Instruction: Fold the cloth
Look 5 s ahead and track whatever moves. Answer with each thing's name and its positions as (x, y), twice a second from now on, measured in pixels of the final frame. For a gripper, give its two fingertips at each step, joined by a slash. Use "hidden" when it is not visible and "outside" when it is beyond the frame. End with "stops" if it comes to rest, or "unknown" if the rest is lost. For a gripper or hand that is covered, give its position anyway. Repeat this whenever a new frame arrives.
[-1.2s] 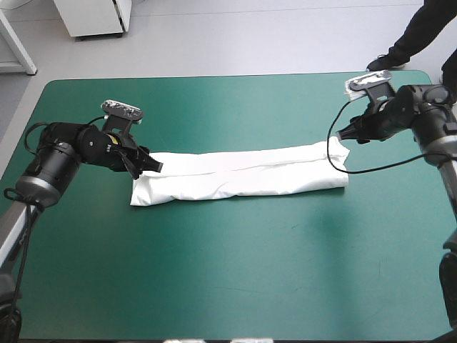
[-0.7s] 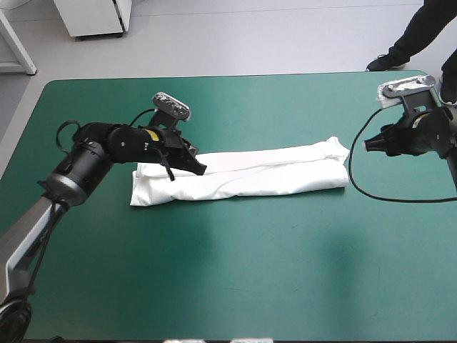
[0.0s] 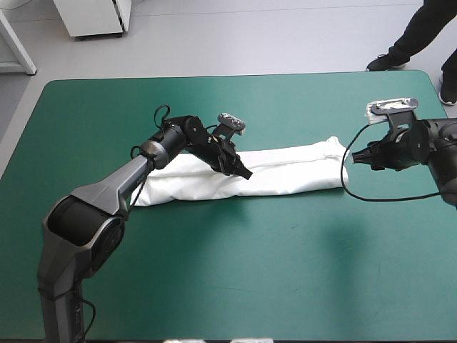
white cloth: (239, 174) (239, 174) (239, 174) (239, 174) (238, 174) (236, 174) (239, 165) (240, 158) (225, 159) (205, 166) (193, 173)
left gripper: (252, 174)/(248, 179) (253, 177)/(250, 182) (253, 177)/(250, 182) (253, 177)/(250, 183) (253, 178)/(250, 183) (253, 179)/(249, 184) (253, 178)/(250, 183) (236, 164)/(232, 170) (163, 128)/(161, 136) (114, 111)/(112, 120) (110, 113)/(108, 123)
right gripper: (352, 154)/(353, 161) (332, 152)/(333, 159) (327, 144)/(333, 157) (330, 146)/(331, 162) (322, 148)/(322, 164) (312, 147)/(315, 162) (313, 127)/(315, 143) (315, 109)/(314, 123) (283, 114)/(281, 125) (221, 135)/(220, 143) (183, 158)/(183, 164)

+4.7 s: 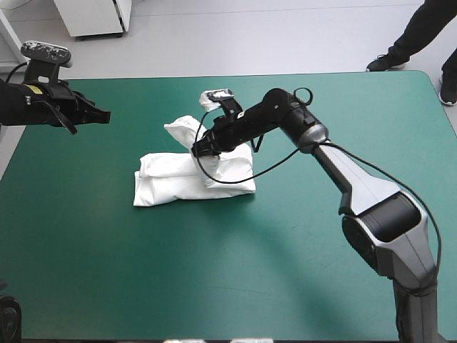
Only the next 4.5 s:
white cloth: (197, 170) (190, 176) (189, 177) (189, 177) (189, 177) (189, 177) (181, 179) (195, 177) (297, 156) (388, 169)
left gripper: (110, 113)/(109, 122) (109, 113)/(108, 123) (104, 123)/(102, 133) (98, 131)/(96, 141) (95, 130)/(93, 140) (93, 128)/(90, 139) (94, 129)/(91, 139) (94, 128)/(91, 139) (94, 126)/(93, 136) (101, 122)/(99, 132)
right gripper: (193, 146)/(193, 153) (175, 166)/(176, 172) (220, 141)/(221, 148) (262, 118)/(263, 128) (247, 138)/(247, 149) (233, 158)/(231, 171) (221, 164)/(223, 175) (233, 162)/(239, 172) (327, 146)/(341, 157) (422, 165)/(437, 184)

